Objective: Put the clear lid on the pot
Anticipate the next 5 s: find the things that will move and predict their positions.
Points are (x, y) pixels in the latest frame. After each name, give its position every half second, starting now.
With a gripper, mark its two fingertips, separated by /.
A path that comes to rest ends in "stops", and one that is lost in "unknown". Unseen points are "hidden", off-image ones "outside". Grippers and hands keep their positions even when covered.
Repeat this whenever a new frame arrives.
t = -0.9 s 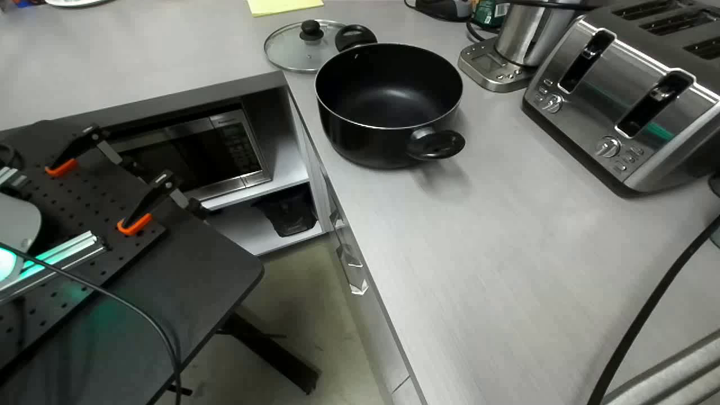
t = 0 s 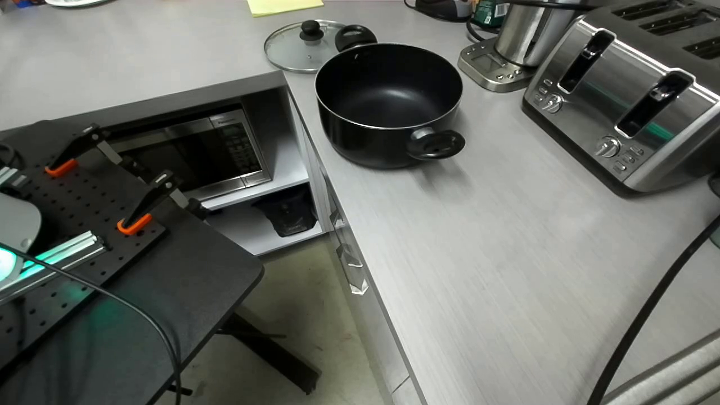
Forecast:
clear glass lid with black knob: (308, 45) (308, 45) (308, 45) (308, 45) (308, 45) (308, 45) (308, 45) (308, 45) (308, 45) (306, 36) (297, 19)
black robot gripper: outside outside outside outside outside (291, 4)/(327, 8) (291, 16)/(327, 19) (291, 25)/(327, 28) (302, 29)/(321, 30) (297, 20)/(317, 22) outside

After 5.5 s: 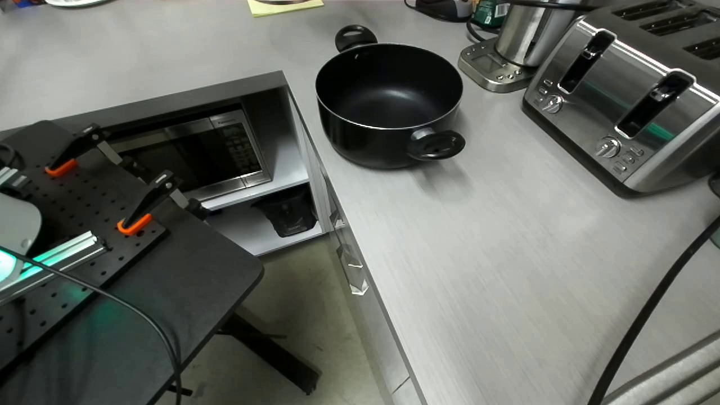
clear glass lid with black knob: (286, 0) (308, 0) (339, 10) (354, 34) (363, 57) (374, 68) (382, 74) (388, 78) stops
black robot gripper: outside outside outside (345, 8)/(360, 16) (356, 33)/(369, 43) (367, 45)/(378, 55) (376, 53)/(387, 63) (383, 57)/(393, 67) (385, 57)/(395, 68) (384, 55)/(394, 66) (385, 24)/(399, 47)

